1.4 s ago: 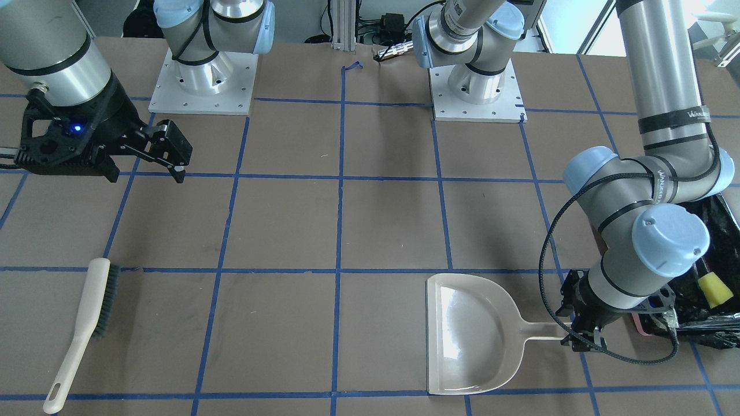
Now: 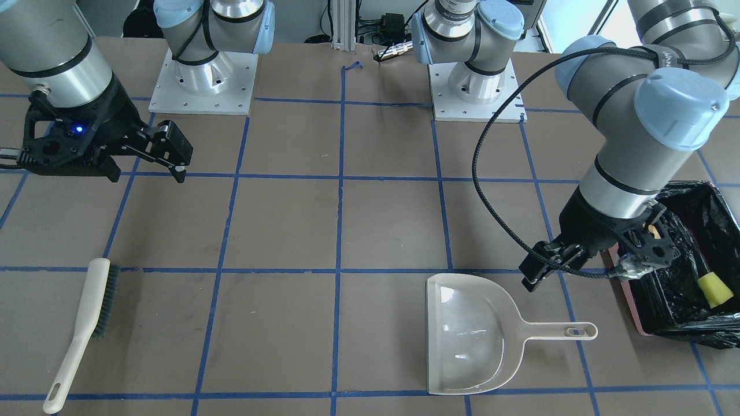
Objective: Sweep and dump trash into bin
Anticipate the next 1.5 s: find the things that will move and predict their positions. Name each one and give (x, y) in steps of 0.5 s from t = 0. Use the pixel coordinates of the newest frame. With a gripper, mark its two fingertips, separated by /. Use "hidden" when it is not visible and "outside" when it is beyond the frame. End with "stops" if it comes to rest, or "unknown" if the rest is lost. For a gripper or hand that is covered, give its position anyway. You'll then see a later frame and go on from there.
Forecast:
robot's left gripper: (570, 270)/(530, 289) (563, 249)/(516, 260) (578, 207)/(526, 214) (562, 181)/(509, 183)

